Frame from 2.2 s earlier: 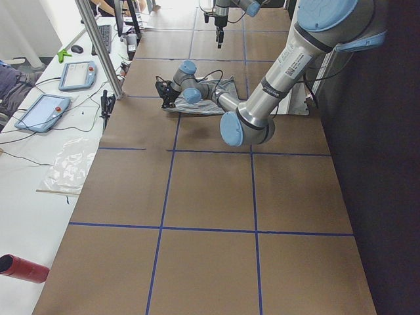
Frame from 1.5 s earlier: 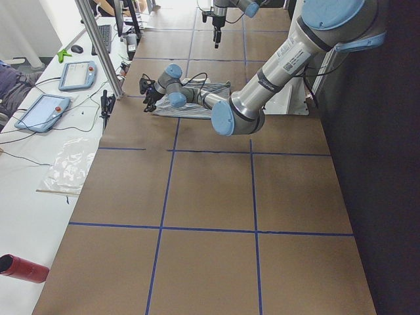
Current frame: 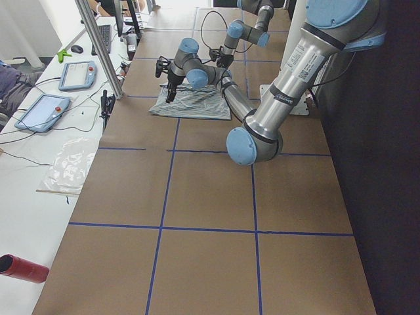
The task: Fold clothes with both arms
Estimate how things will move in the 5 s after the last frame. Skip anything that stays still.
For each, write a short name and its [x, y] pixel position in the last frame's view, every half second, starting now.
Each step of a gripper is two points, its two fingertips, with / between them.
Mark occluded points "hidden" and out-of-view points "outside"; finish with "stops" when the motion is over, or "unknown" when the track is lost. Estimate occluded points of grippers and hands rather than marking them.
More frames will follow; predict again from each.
robot's right gripper: [221, 85]/[217, 77] [221, 87]/[218, 82] [224, 88]/[222, 84] [225, 87]/[223, 85] [223, 85]/[223, 85] [226, 80]/[226, 80] [227, 80]/[227, 78] [205, 77]/[205, 69] [189, 84]/[190, 77] [189, 87]/[189, 84] [190, 87]/[190, 86]

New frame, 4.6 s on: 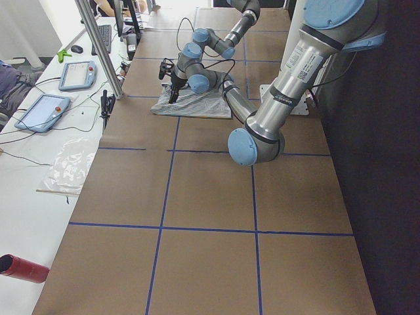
robot's left gripper: [170, 103]/[172, 90] [171, 103]/[172, 90] [171, 102]/[173, 89] [171, 102]/[173, 89] [170, 101]/[172, 88] [171, 101]/[173, 88] [172, 95]/[174, 82] [176, 81]/[179, 67] [177, 78]/[181, 63] stops
robot's right gripper: [189, 87]/[189, 85] [190, 87]/[190, 86] [190, 85]/[190, 85] [191, 82]/[191, 82] [190, 80]/[190, 80] [188, 79]/[188, 76] [181, 77]/[181, 70] [174, 83]/[173, 74] [174, 84]/[172, 76] [170, 79]/[168, 70] [167, 68]/[165, 60]

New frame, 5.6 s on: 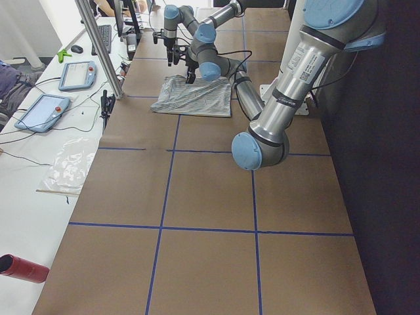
robot's left gripper: [190, 85]/[189, 69] [211, 102]/[204, 89] [227, 114]/[219, 104] [230, 117]/[222, 107] [230, 118]/[223, 109] [230, 117]/[224, 110] [230, 117]/[224, 111] [227, 115]/[227, 114] [227, 114]/[227, 114] [230, 111]/[229, 111] [233, 113]/[233, 112]
robot's right gripper: [174, 65]/[173, 58] [200, 62]/[201, 55] [206, 64]/[208, 58] stops

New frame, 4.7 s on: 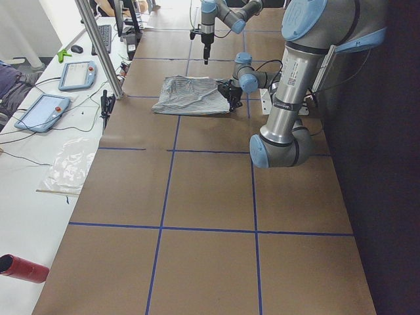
robot's right gripper: [206, 65]/[208, 58] [206, 65]/[208, 58] [206, 65]/[208, 58] [206, 65]/[208, 58] [206, 65]/[208, 58] [206, 65]/[208, 58] [206, 65]/[208, 58] [206, 65]/[208, 58] [206, 64]/[208, 58] [211, 69]/[216, 63] [220, 82]/[228, 77]

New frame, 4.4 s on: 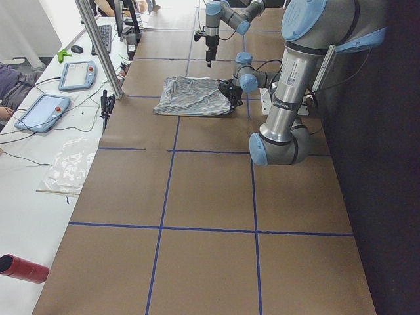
robot's left gripper: [232, 110]/[231, 110] [232, 109]/[232, 109] [232, 108]/[232, 107] [232, 105]/[232, 105] [232, 105]/[232, 105] [232, 105]/[232, 105] [232, 105]/[232, 105] [232, 105]/[232, 105] [232, 105]/[232, 105] [232, 104]/[232, 104] [239, 98]/[239, 98]
robot's right gripper: [209, 67]/[213, 61] [219, 81]/[227, 76] [223, 86]/[233, 80] [224, 88]/[234, 82] [224, 89]/[234, 83] [223, 90]/[233, 84] [225, 90]/[231, 86] [225, 89]/[231, 86] [227, 88]/[228, 88] [226, 88]/[227, 88] [229, 85]/[229, 85]

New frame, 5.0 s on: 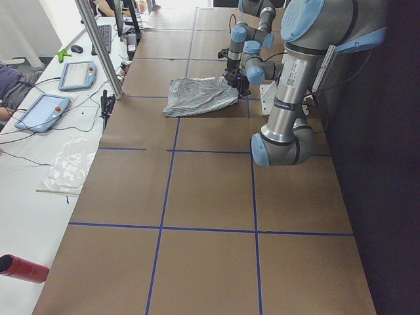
robot's left gripper: [239, 98]/[239, 98] [248, 99]/[248, 99] [250, 101]/[250, 101] [238, 100]/[238, 100] [231, 96]/[231, 96] [212, 97]/[212, 96] [173, 105]/[169, 99] [175, 107]/[168, 93] [172, 113]/[169, 98] [159, 143]/[162, 126] [160, 185]/[170, 167]
robot's right gripper: [229, 85]/[230, 85] [239, 83]/[240, 82] [238, 83]/[239, 83] [225, 81]/[226, 81] [218, 82]/[219, 81] [205, 80]/[206, 80] [173, 81]/[178, 79] [164, 73]/[173, 69] [165, 58]/[172, 52] [175, 30]/[177, 23] [198, 13]/[196, 7]

